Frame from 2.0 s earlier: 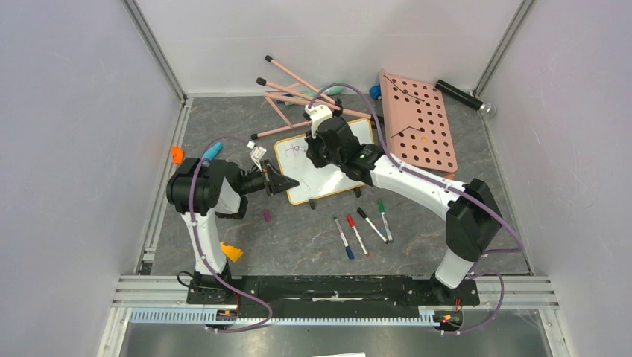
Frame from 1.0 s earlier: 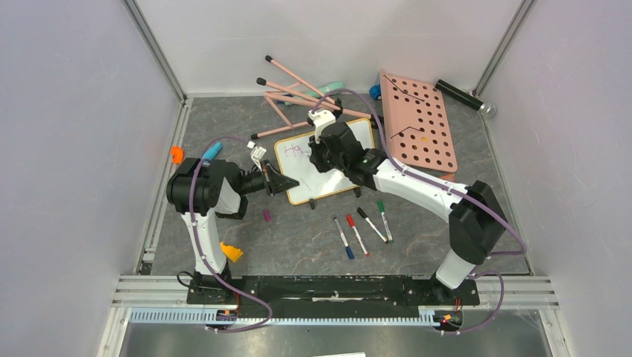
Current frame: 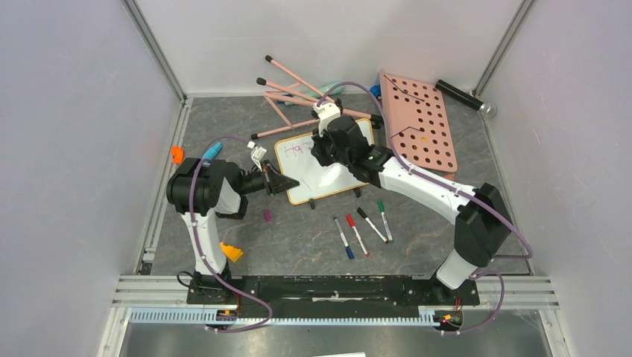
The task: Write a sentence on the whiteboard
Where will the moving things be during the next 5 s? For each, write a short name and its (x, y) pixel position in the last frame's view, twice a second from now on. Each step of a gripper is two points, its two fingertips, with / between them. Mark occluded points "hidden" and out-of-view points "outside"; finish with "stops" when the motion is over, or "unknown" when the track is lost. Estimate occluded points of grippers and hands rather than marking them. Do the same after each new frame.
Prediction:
robot's right gripper: (315, 149)/(317, 148) (316, 148)/(317, 148) (319, 161)/(321, 160) (319, 163)/(321, 162) (316, 149)/(317, 148) (316, 149)/(317, 148) (316, 149)/(318, 148) (320, 149)/(321, 148) stops

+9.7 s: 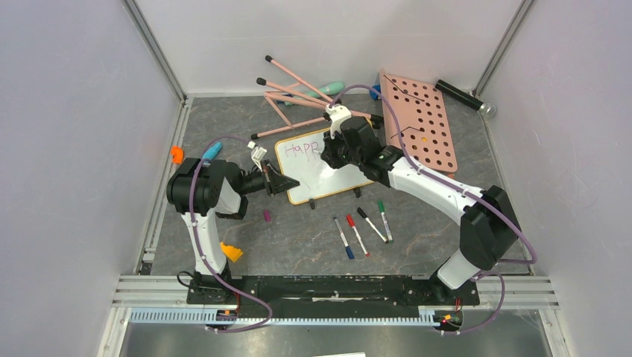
robot's right gripper: (324, 155)/(326, 154) (329, 145)/(331, 144) (332, 145)/(333, 144) (332, 142)/(333, 142) (332, 142)/(334, 142) (332, 142)/(334, 142) (334, 143)/(335, 142) (333, 146)/(334, 146) stops

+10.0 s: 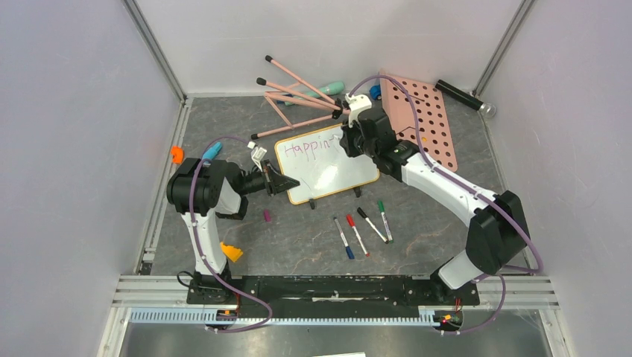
magenta marker pen: (343, 140) (340, 142) (344, 143) (349, 142) (350, 142) (348, 142) (347, 146) (351, 146) (348, 151) (354, 144) (357, 139)
robot's right gripper: (344, 141)/(346, 140) (341, 143)/(343, 142) (346, 150)/(347, 149) (350, 143)/(351, 142) (352, 143)/(354, 143) (349, 142)/(351, 141) (349, 146)/(350, 146) (353, 149)/(355, 148) (348, 152)/(349, 152) (355, 144)/(357, 144) (359, 139)/(361, 138)

